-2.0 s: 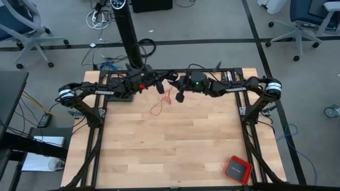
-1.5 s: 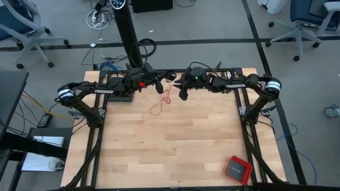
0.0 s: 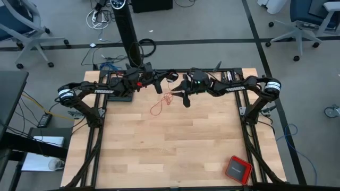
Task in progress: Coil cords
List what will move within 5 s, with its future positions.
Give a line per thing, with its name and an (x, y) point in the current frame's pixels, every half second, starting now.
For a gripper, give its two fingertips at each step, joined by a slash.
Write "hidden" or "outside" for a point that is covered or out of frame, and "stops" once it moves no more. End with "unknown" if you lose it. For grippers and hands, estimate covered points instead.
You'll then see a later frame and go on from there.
robot's right gripper: (172, 94)/(172, 91) (171, 92)/(171, 89) (172, 88)/(172, 87) (180, 80)/(180, 80) (172, 78)/(172, 78) (165, 83)/(165, 82) (172, 93)/(172, 91) (175, 95)/(176, 93) (185, 96)/(186, 93) (184, 100)/(184, 98) (170, 102)/(171, 99)

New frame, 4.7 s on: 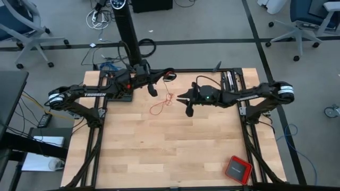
thin red cord: (165, 94) (164, 93) (163, 91) (162, 90) (161, 88) (161, 88) (161, 88) (162, 86) (165, 86) (174, 91) (184, 97)
robot's left gripper: (166, 71)/(166, 71) (165, 69)/(165, 69) (164, 67)/(164, 67) (162, 63)/(162, 63) (159, 60)/(159, 60) (160, 61)/(160, 61) (160, 61)/(160, 61) (160, 61)/(160, 61) (154, 57)/(154, 57) (149, 55)/(149, 55) (150, 55)/(150, 55)
robot's right gripper: (177, 99)/(178, 97) (170, 103)/(170, 101) (168, 106)/(168, 104) (168, 103)/(169, 101) (168, 104)/(169, 102) (164, 98)/(164, 94) (161, 97)/(162, 94) (162, 94)/(162, 94) (180, 108)/(180, 108) (201, 121)/(201, 121) (216, 128)/(216, 128)

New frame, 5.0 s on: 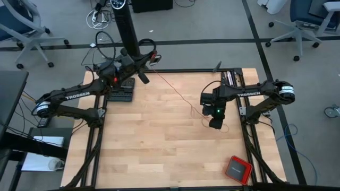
thin red cord: (184, 97) (182, 98) (182, 99) (179, 99) (171, 101) (170, 104) (171, 105) (169, 103) stops
robot's left gripper: (150, 55)/(150, 55) (143, 52)/(143, 52) (139, 56)/(139, 56) (137, 53)/(137, 53) (151, 59)/(151, 59) (164, 73)/(164, 73) (162, 78)/(162, 78) (158, 68)/(158, 68) (159, 71)/(159, 71) stops
robot's right gripper: (216, 128)/(216, 128) (218, 130)/(218, 130) (219, 132)/(219, 132) (222, 133)/(222, 133) (197, 112)/(198, 108) (171, 99)/(171, 94) (175, 96)/(174, 92) (173, 86)/(173, 82) (170, 91)/(170, 87) (167, 94)/(167, 90) (167, 95)/(167, 90)

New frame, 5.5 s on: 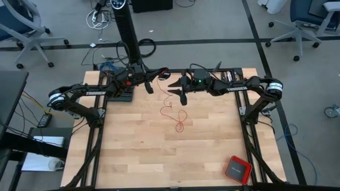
robot's right gripper: (168, 90)/(168, 86) (168, 92)/(168, 87) (169, 93)/(169, 89) (170, 94)/(170, 89) (172, 99)/(171, 95) (171, 97)/(170, 93) (170, 93)/(170, 91) (169, 92)/(169, 89) (167, 94)/(167, 91) (168, 93)/(168, 90) (169, 86)/(169, 86)

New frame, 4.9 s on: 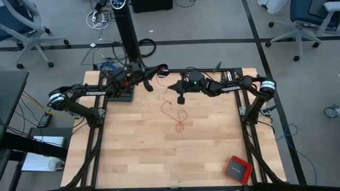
thin red cord: (169, 100) (172, 100) (176, 94) (175, 94) (175, 93) (174, 91) (173, 90) (174, 91) (174, 91) (175, 91) (172, 88)
robot's left gripper: (160, 67)/(160, 67) (161, 71)/(161, 71) (162, 74)/(162, 74) (162, 73)/(162, 73) (163, 75)/(163, 75) (164, 69)/(164, 69) (165, 67)/(165, 67) (169, 71)/(169, 71) stops
robot's right gripper: (168, 88)/(168, 88) (175, 81)/(175, 81) (185, 69)/(185, 69) (175, 74)/(175, 74) (177, 68)/(177, 68) (170, 77)/(170, 77) (164, 80)/(164, 80) (161, 78)/(161, 78) (163, 87)/(163, 87) (167, 91)/(167, 90) (173, 94)/(173, 93)

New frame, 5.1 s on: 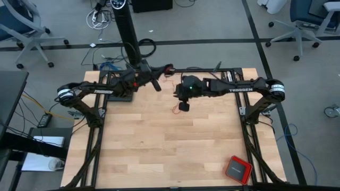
thin red cord: (172, 88) (171, 92) (171, 98) (170, 98) (170, 95) stops
robot's left gripper: (167, 69)/(167, 69) (168, 73)/(168, 73) (170, 88)/(170, 88) (167, 85)/(167, 85) (167, 79)/(167, 79) (169, 81)/(169, 81) (170, 81)/(170, 81) (170, 82)/(170, 82) (166, 83)/(166, 83) (163, 86)/(163, 86) (164, 86)/(164, 86)
robot's right gripper: (174, 95)/(174, 93) (175, 98)/(175, 95) (176, 103)/(176, 101) (177, 96)/(178, 94) (173, 95)/(174, 92) (168, 94)/(169, 91) (168, 92)/(168, 91) (171, 91)/(171, 91) (179, 82)/(179, 82) (184, 76)/(184, 76) (179, 78)/(179, 78)

